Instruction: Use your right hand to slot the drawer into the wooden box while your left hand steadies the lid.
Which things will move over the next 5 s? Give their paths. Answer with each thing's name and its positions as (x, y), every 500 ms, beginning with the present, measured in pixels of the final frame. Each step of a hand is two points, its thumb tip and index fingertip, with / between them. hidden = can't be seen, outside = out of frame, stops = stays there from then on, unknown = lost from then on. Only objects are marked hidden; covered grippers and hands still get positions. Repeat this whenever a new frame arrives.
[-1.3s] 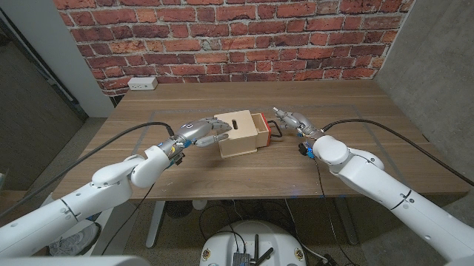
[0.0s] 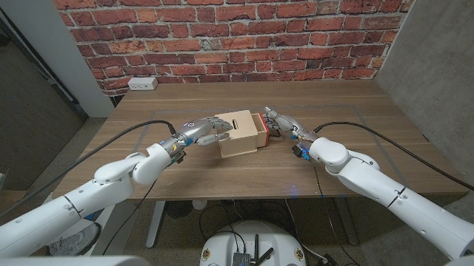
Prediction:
left robot hand: (229, 135)/(233, 128) (230, 136)/(234, 128) (230, 136)/(235, 128) (231, 136)/(235, 128) (231, 137)/(235, 128) (231, 137)/(235, 129) (231, 137)/(235, 129) (231, 136)/(234, 128) (231, 134)/(233, 124) (231, 130)/(233, 120) (232, 124)/(234, 118)
right robot hand: (265, 108)/(263, 115) (263, 108)/(260, 116) (261, 108)/(258, 116) (260, 108)/(256, 115) (258, 107)/(253, 113) (257, 107)/(252, 113) (258, 106)/(254, 112) (263, 105)/(258, 110) (268, 102)/(263, 108) (273, 99)/(268, 105) (278, 97)/(274, 103)

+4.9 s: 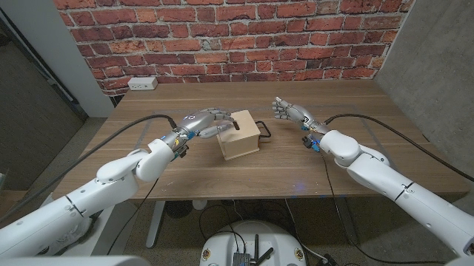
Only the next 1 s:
left robot hand: (232, 126)/(234, 120) (230, 119)/(232, 112) (223, 113)/(225, 104)
right robot hand: (277, 98)/(273, 103) (284, 95)/(280, 100) (292, 92)/(288, 96)

